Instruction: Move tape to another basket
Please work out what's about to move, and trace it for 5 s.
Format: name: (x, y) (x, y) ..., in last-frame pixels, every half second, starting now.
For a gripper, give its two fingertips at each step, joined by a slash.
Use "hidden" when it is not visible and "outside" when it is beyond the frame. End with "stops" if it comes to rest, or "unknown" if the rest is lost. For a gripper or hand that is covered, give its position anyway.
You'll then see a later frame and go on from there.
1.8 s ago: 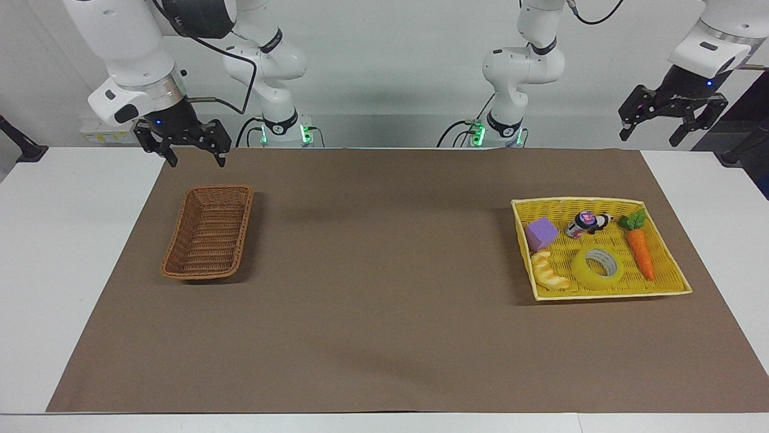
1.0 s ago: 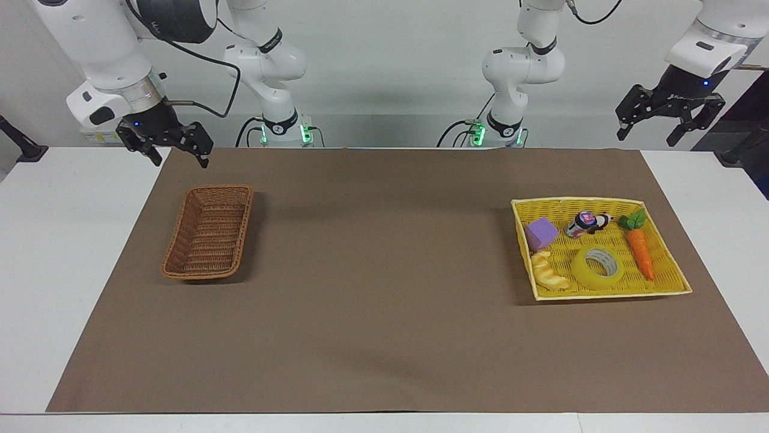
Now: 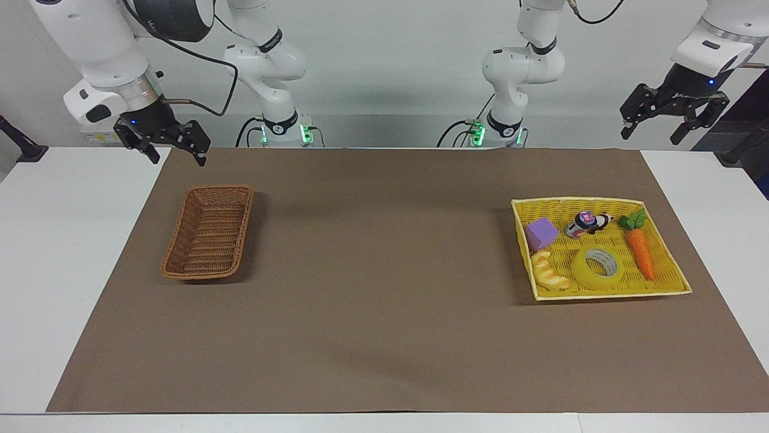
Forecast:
robot's left gripper: (628, 136)/(674, 141) (629, 136)/(675, 141) (634, 140)/(680, 144) (645, 171)/(689, 177) (631, 202)/(672, 208) (608, 228)/(646, 234) (599, 242)/(636, 248) (600, 254)/(635, 259) (602, 263)/(636, 266) (608, 269)/(622, 270) (613, 267)/(621, 268)
robot's right gripper: (158, 160)/(201, 162) (158, 160)/(201, 162) (159, 160)/(202, 162) (160, 161)/(203, 163) (160, 162)/(203, 164) (164, 164)/(207, 165) (170, 166)/(212, 166) (171, 166)/(214, 165) (172, 165)/(214, 165) (173, 162)/(215, 162) (177, 161)/(218, 160)

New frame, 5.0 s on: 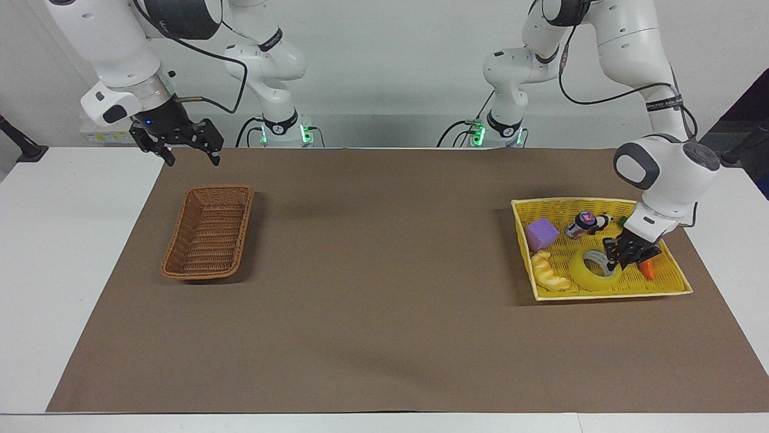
yellow tape roll: (595, 269) (584, 254) (546, 240) (476, 228) (446, 220) (435, 216) (430, 215) (419, 211) (410, 209) stops
robot's left gripper: (613, 268)/(620, 269) (599, 248)/(607, 250) (542, 242)/(549, 244) (484, 232)/(491, 234) (462, 225)/(469, 227) (449, 221)/(457, 223) (445, 219)/(452, 221) (430, 214)/(437, 216) (426, 214)/(433, 215) (421, 211)/(428, 213) (417, 208)/(445, 215)
robot's right gripper: (175, 161)/(217, 161) (207, 164)/(243, 158) (253, 178)/(280, 166) (313, 198)/(339, 185) (345, 205)/(369, 193) (359, 209)/(380, 198) (370, 210)/(393, 199) (383, 214)/(407, 205) (389, 216)/(409, 210) (400, 215)/(406, 213) (398, 217)/(399, 217)

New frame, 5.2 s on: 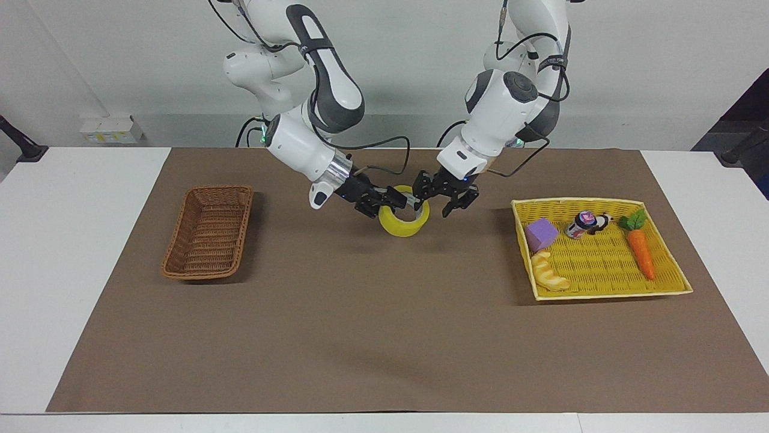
yellow tape roll: (404, 210) (385, 218) (355, 220) (295, 222) (233, 222) (220, 217) (210, 217) (203, 218) stops
robot's left gripper: (422, 208)/(455, 216) (487, 210)/(525, 213) (572, 188)/(617, 192) (611, 156)/(657, 161) stops
robot's right gripper: (398, 217)/(398, 217) (379, 224)/(379, 224) (330, 225)/(330, 225) (267, 229)/(267, 229) (210, 220)/(210, 220) (205, 214)/(205, 214) (195, 213)/(215, 216) (165, 210)/(201, 216) (156, 198)/(197, 202) (180, 176)/(223, 177) (176, 151)/(220, 152)

